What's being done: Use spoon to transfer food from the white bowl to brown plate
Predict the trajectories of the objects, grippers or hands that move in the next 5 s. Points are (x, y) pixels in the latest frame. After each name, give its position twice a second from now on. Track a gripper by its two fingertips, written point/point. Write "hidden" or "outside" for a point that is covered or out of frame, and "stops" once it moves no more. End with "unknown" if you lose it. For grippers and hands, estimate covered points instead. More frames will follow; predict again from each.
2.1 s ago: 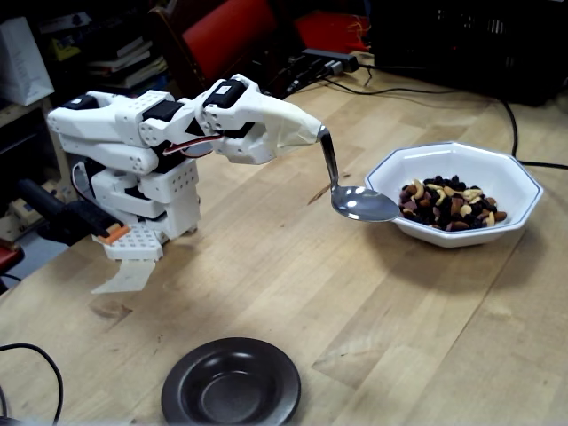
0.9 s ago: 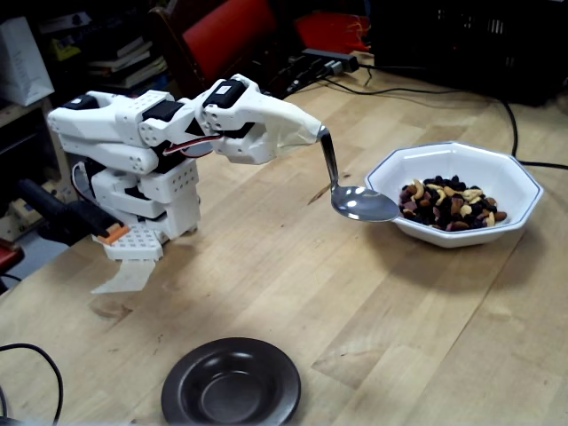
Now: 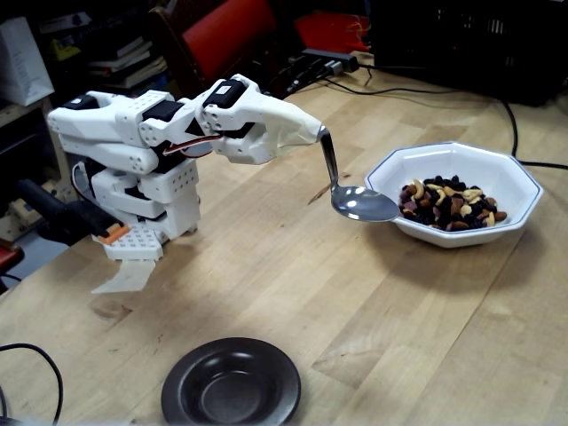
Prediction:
bent metal spoon: (352, 191) (352, 191) (352, 191) (355, 194) (358, 199) (390, 206) (407, 226) (427, 208) (447, 191) (448, 178) (444, 167)
gripper: (302, 123)/(303, 121) (302, 123)/(303, 121) (302, 123)/(303, 121) (301, 122)/(302, 121) (318, 117)/(319, 115) (350, 120)/(351, 119) (365, 176)/(366, 175) (395, 174)/(396, 172) (423, 116)/(423, 115) (420, 82)/(420, 82) (418, 77)/(418, 76)

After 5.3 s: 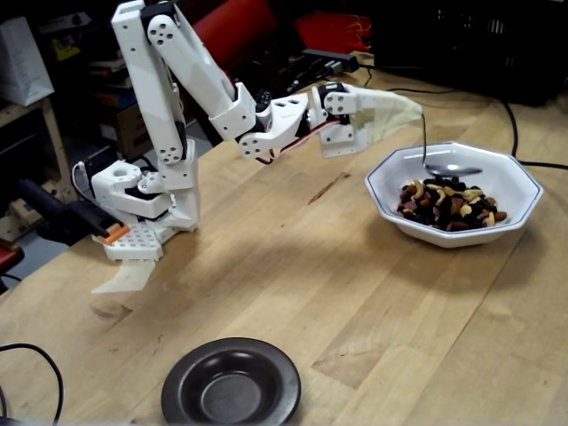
bent metal spoon: (441, 161) (436, 180) (436, 182) (440, 194) (445, 207) (446, 219) (448, 232) (446, 230) (444, 228) (443, 225) (443, 219)
white octagonal bowl: (453, 193) (453, 193) (453, 193) (453, 193) (453, 193) (461, 201) (470, 209) stops
brown almond: (456, 206) (456, 206) (456, 206) (457, 206) (458, 207) (464, 215) (470, 223) (470, 222) (467, 222) (465, 222) (461, 220)
brown almond: (459, 226) (459, 226) (459, 226) (459, 226) (459, 226) (465, 236) (471, 245) (471, 245) (471, 242) (471, 238) (469, 231)
gripper: (420, 90)/(419, 89) (421, 112)/(420, 112) (421, 116)/(420, 116) (430, 158)/(430, 158) (431, 157)/(431, 157) (433, 160)/(433, 160) (436, 191)/(436, 191) (436, 188)/(436, 187) (431, 169)/(431, 168) (431, 170)/(431, 169) (429, 165)/(429, 164)

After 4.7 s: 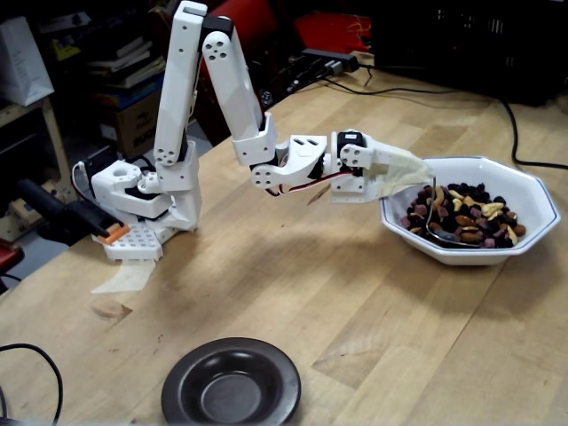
bent metal spoon: (443, 225) (443, 216) (442, 206) (445, 208) (461, 198) (467, 187) (472, 171) (464, 191) (434, 241) (383, 290) (312, 335)
brown almond: (465, 221) (458, 219) (449, 214) (451, 217) (468, 207) (473, 198) (476, 182) (463, 206) (434, 256) (381, 303) (310, 348)
brown almond: (471, 237) (468, 227) (463, 216) (465, 219) (483, 209) (489, 198) (495, 183) (483, 209) (453, 261) (397, 312) (323, 361)
gripper: (431, 170)/(431, 169) (428, 164)/(428, 163) (433, 146)/(432, 145) (439, 155)/(439, 154) (444, 142)/(444, 141) (444, 138)/(444, 137) (439, 96)/(439, 94) (425, 117)/(425, 116) (398, 155)/(399, 154) (348, 194)/(350, 193) (276, 230)/(278, 229)

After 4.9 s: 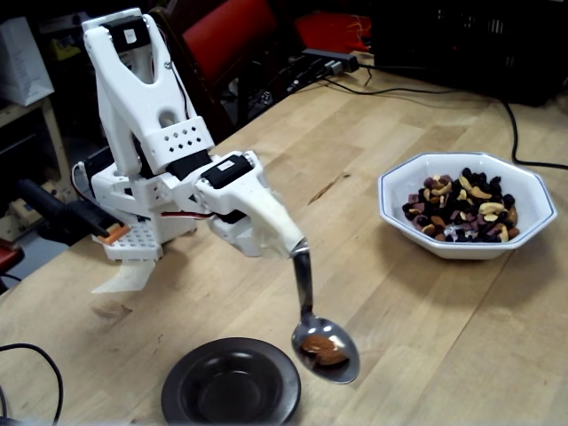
bent metal spoon: (319, 331) (261, 358) (202, 385) (195, 359) (187, 329) (181, 325) (180, 343) (198, 370) (228, 373) (217, 374) (204, 373)
brown almond: (318, 343) (260, 374) (201, 404) (195, 377) (189, 340) (182, 337) (179, 354) (197, 378) (228, 381) (217, 383) (209, 386)
brown almond: (331, 357) (269, 388) (207, 420) (200, 392) (192, 353) (185, 350) (181, 368) (200, 394) (233, 397) (222, 399) (214, 402)
gripper: (286, 226)/(288, 224) (216, 251)/(218, 250) (178, 287)/(180, 286) (178, 297)/(181, 296) (163, 235)/(165, 234) (162, 232)/(164, 231) (167, 255)/(169, 255) (176, 294)/(178, 293) (230, 291)/(232, 290) (237, 287)/(239, 286) (239, 284)/(241, 284)

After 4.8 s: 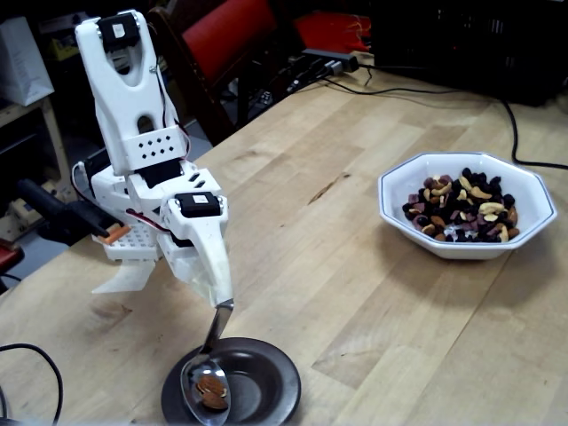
bent metal spoon: (209, 374) (198, 372) (211, 363) (233, 354) (245, 350) (263, 352) (320, 323) (378, 272) (398, 266) (388, 240) (374, 204)
brown almond: (215, 401) (214, 403) (244, 387) (238, 378) (227, 375) stops
gripper: (237, 286)/(239, 285) (240, 283)/(242, 283) (241, 282)/(243, 282) (285, 260)/(286, 261) (285, 260)/(287, 260) (285, 262)/(287, 262) (321, 240)/(322, 239) (350, 184)/(351, 183) (376, 200)/(377, 198) (360, 154)/(361, 153) (359, 126)/(360, 125)

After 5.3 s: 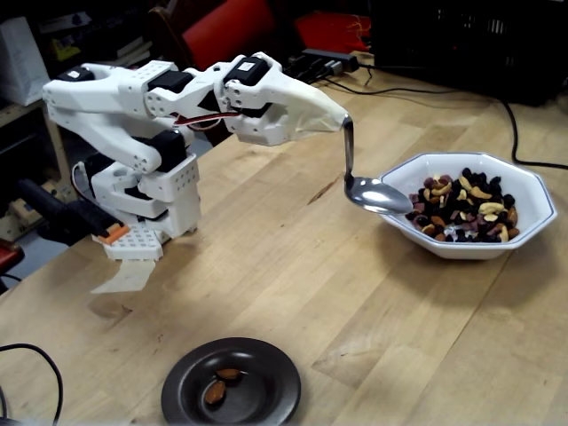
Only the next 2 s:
bent metal spoon: (367, 182) (359, 210) stops
gripper: (335, 100)/(336, 99) (328, 125)/(329, 124) (326, 132)/(327, 131) stops

